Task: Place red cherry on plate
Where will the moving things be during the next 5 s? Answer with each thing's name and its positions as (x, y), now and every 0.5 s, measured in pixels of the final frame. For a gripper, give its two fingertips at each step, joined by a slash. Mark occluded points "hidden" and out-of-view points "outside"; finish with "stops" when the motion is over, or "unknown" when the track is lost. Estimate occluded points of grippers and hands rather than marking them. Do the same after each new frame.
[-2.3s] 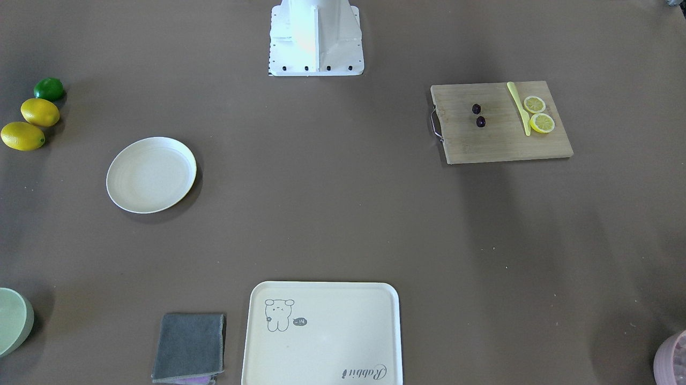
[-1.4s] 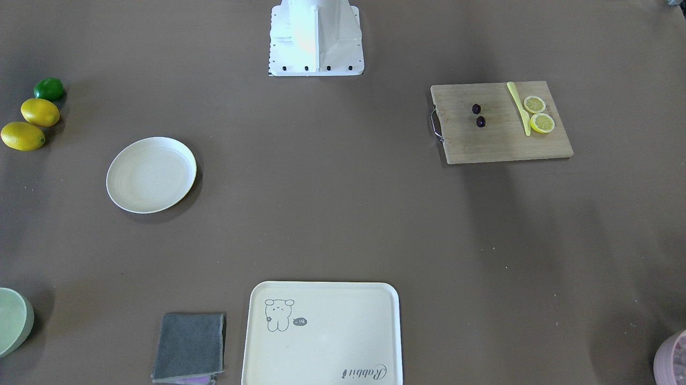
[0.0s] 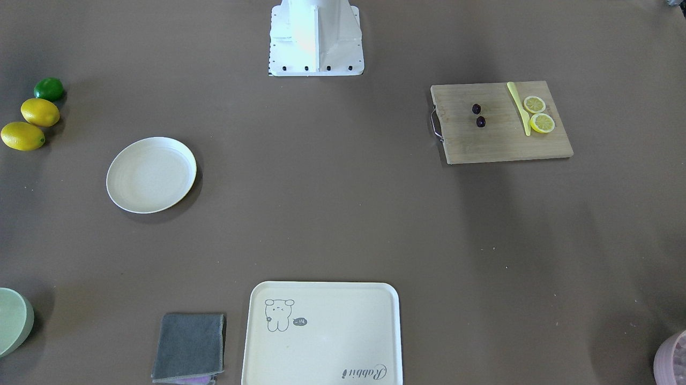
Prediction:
white round plate: (151, 174) (151, 174) (151, 174) (151, 174) (151, 174) (151, 174) (152, 176) (153, 178) (154, 179) (209, 175) (278, 170)
robot's left gripper: outside outside outside outside outside outside/(685, 100) outside/(684, 100) outside/(684, 100) outside/(684, 100) (677, 115)/(649, 113) (601, 120)/(572, 122)
robot's right gripper: outside outside outside outside outside (74, 165)/(35, 179) (112, 178)/(78, 189) (116, 185)/(100, 190) (119, 188)/(117, 188) (162, 184)/(160, 185) (242, 172)/(240, 172)

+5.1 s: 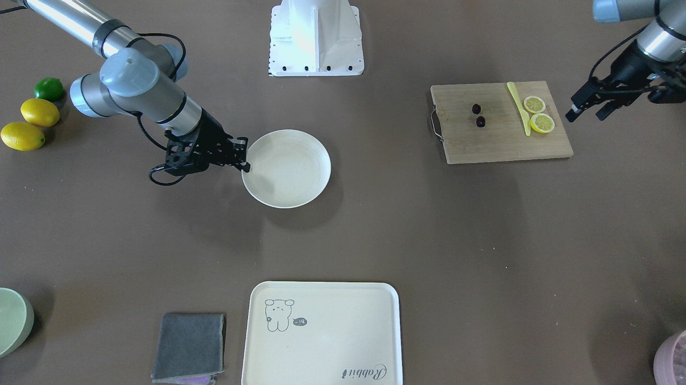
white round plate: (286, 169) (300, 165) (315, 160) stops
pair of dark red cherries: (479, 115) (479, 115) (479, 115) (479, 115) (479, 115) (477, 116) (450, 117) (423, 119) (395, 122) (359, 137) (324, 152)
robot's left gripper: (594, 122)/(565, 123) (526, 133)/(498, 136) (501, 133)/(474, 135) (490, 125)/(465, 128) (490, 123)/(470, 125) (484, 124)/(474, 125) (480, 124)/(478, 125) (459, 122)/(456, 122) (398, 132)/(395, 132) (339, 152)/(336, 153) (321, 162)/(318, 163)
robot's right gripper: (248, 170)/(247, 171) (269, 165)/(267, 165) (280, 162)/(278, 162) (287, 162)/(269, 165) (292, 158)/(261, 163) (287, 156)/(256, 163) (225, 155)/(193, 162) (148, 159)/(118, 166) (82, 151)/(52, 159) (50, 142)/(19, 151) (41, 140)/(10, 148)

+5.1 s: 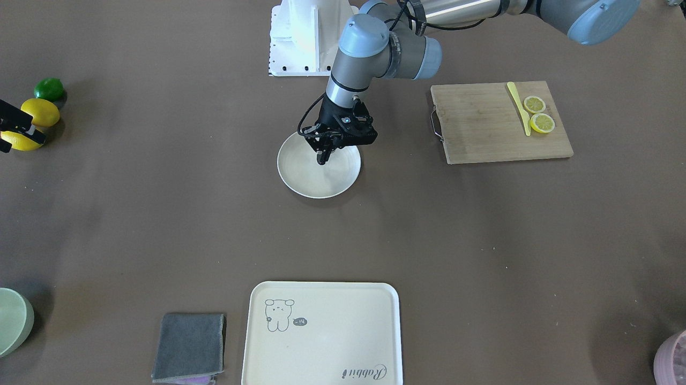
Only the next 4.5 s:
robot's left gripper: (320, 163)/(317, 163) (326, 162)/(307, 163) (386, 149)/(349, 153) (530, 154)/(486, 150) outside/(644, 136) outside/(677, 122) outside/(677, 126) outside/(673, 127) outside/(658, 125) outside/(664, 124)
robot's right gripper: (41, 140)/(10, 148) (40, 141)/(8, 149) (34, 144)/(1, 154) (8, 148)/outside outside outside outside outside outside outside

